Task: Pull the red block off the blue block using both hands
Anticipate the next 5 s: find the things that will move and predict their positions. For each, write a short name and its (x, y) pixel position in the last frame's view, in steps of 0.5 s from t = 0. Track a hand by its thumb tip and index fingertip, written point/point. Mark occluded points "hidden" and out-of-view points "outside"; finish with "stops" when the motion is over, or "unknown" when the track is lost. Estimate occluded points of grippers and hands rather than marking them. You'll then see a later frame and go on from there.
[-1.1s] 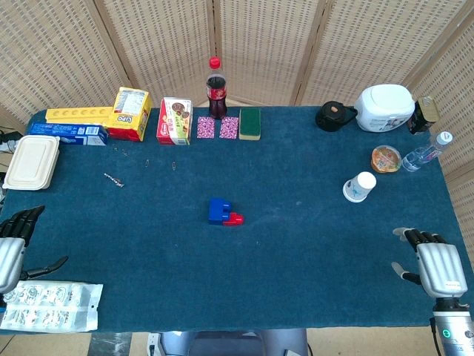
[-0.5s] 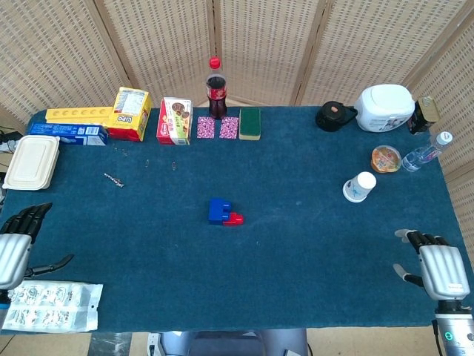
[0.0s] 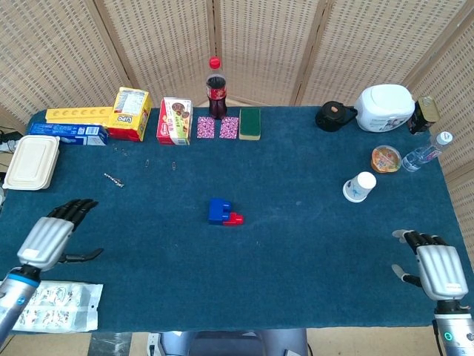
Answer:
blue block: (219, 211) (219, 211) (219, 211) (219, 211) (220, 210) (232, 209) (251, 210) (270, 212) (287, 215) (295, 218) (295, 220)
red block: (233, 220) (233, 220) (233, 220) (233, 220) (233, 219) (246, 219) (265, 223) (285, 225) (302, 228) (310, 231) (310, 233)
left hand: (103, 250)/(98, 202) (163, 237)/(168, 194) (205, 231)/(209, 193) (217, 229)/(220, 193) (217, 224)/(220, 192) (228, 223)/(233, 191) (245, 224)/(252, 192) (264, 225)/(270, 193) (282, 227)/(286, 195) (290, 230)/(292, 198) (291, 233)/(294, 200)
right hand: (392, 266)/(393, 234) (395, 269)/(396, 237) (401, 274)/(403, 242) (409, 278)/(413, 245) (413, 279)/(417, 247) (410, 279)/(414, 250) (381, 270)/(385, 243) (346, 257)/(350, 229) (322, 251)/(323, 223) (313, 247)/(312, 219) (310, 245)/(309, 218)

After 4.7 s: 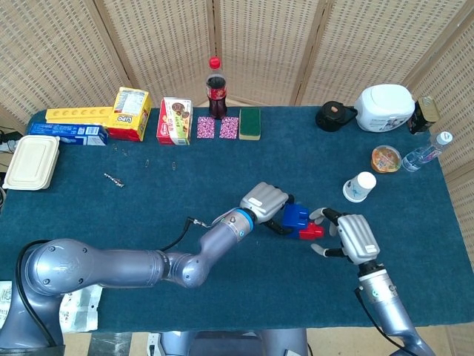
blue block: (295, 219) (295, 220) (294, 218) (294, 217) (296, 219) (297, 218) (291, 213) (275, 208) (255, 208) (243, 217) (252, 225)
red block: (311, 231) (310, 234) (309, 231) (309, 230) (309, 232) (311, 233) (317, 232) (320, 242) (318, 260) (317, 271) (317, 271)
left hand: (291, 231)/(293, 199) (291, 234)/(294, 200) (290, 231)/(292, 198) (290, 230)/(291, 197) (292, 231)/(293, 199) (293, 230)/(294, 198) (287, 225)/(289, 193) (271, 221)/(273, 189) (251, 221)/(254, 189) (239, 231)/(248, 190) (222, 223)/(228, 179)
right hand: (312, 245)/(310, 217) (309, 244)/(309, 219) (316, 243)/(316, 217) (309, 245)/(310, 220) (306, 241)/(310, 221) (303, 237)/(312, 224) (310, 237)/(319, 226) (312, 240)/(318, 223) (315, 240)/(316, 213) (329, 236)/(330, 204) (339, 229)/(345, 198)

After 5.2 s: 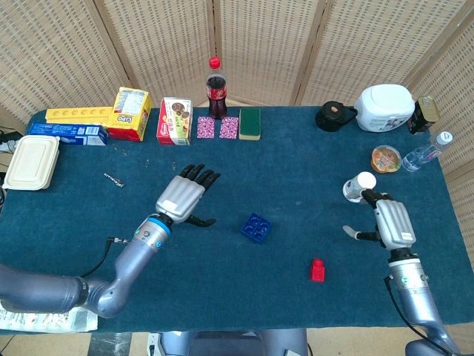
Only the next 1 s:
left hand: (216, 220)/(220, 174) (155, 237)/(151, 185) (92, 266)/(73, 216)
right hand: (344, 227)/(351, 195) (369, 242)/(373, 214) (387, 263)/(393, 237)

